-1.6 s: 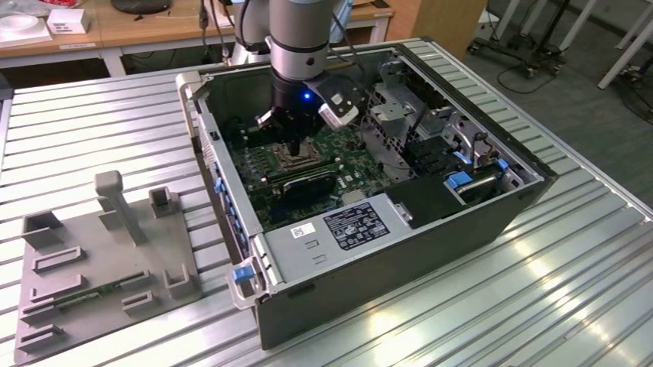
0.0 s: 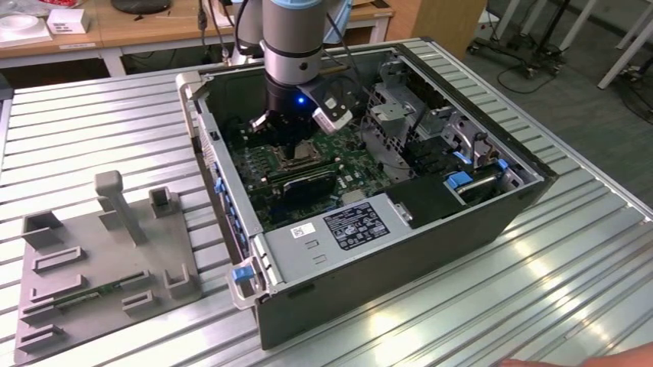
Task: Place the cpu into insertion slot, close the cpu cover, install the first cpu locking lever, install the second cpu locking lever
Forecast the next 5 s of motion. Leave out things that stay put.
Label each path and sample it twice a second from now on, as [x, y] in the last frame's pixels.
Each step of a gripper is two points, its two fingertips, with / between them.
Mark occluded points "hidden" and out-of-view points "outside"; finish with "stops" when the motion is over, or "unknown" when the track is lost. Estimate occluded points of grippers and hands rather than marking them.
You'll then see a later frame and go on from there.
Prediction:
gripper: [291, 157]/[290, 157] [290, 158]/[290, 158] [290, 160]/[289, 160] [289, 161]/[288, 161] [287, 164]/[287, 164] [286, 167]/[286, 167] stops

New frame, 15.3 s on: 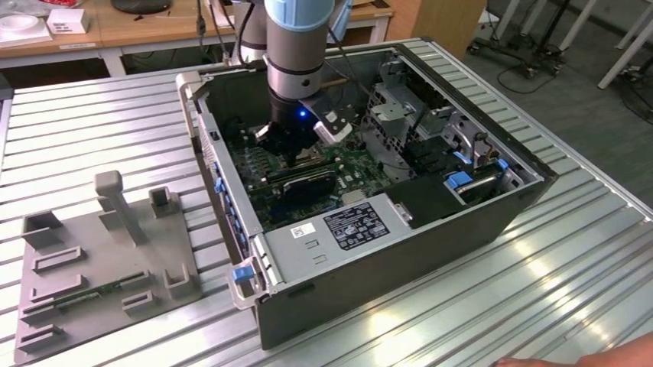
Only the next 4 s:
gripper: [291, 164]/[291, 164] [297, 163]/[296, 163] [299, 162]/[299, 162] [298, 160]/[298, 160] [296, 156]/[296, 157] [295, 153]/[295, 153] [298, 151]/[298, 151] [299, 149]/[298, 149] [299, 146]/[299, 146]

